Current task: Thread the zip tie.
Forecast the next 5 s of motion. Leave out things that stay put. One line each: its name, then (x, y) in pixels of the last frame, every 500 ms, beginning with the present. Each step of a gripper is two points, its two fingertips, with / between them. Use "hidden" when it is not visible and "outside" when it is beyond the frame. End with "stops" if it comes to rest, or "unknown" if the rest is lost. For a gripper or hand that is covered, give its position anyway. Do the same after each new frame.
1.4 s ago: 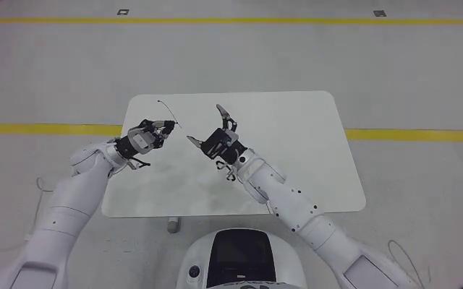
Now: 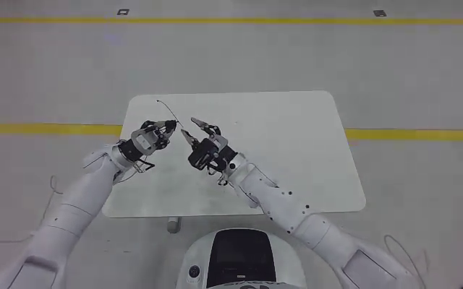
thin black zip tie: (171, 112) (171, 112) (171, 112) (169, 116) (171, 118) (175, 120) (179, 120) (183, 120) (186, 120) (189, 121) (191, 121)
robot's right gripper: (181, 131)/(194, 115) (180, 127)/(186, 119) (180, 125)/(184, 120) (184, 121)/(184, 121) (188, 120)/(188, 119) (191, 119)/(191, 119) (195, 118)/(195, 118) (198, 118)/(198, 118) (201, 120)/(201, 119) stops

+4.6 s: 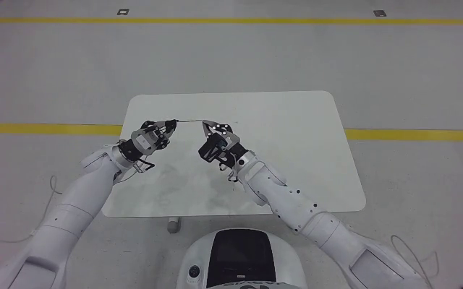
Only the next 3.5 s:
thin black zip tie: (190, 121) (191, 121) (189, 125) (180, 135) (174, 136) stops
robot's right gripper: (203, 120)/(203, 120) (204, 122)/(205, 122) (206, 123)/(206, 123) (197, 136)/(220, 112) (206, 143)/(237, 109) (211, 136)/(245, 107) (220, 127)/(256, 104) (220, 127)/(256, 104)

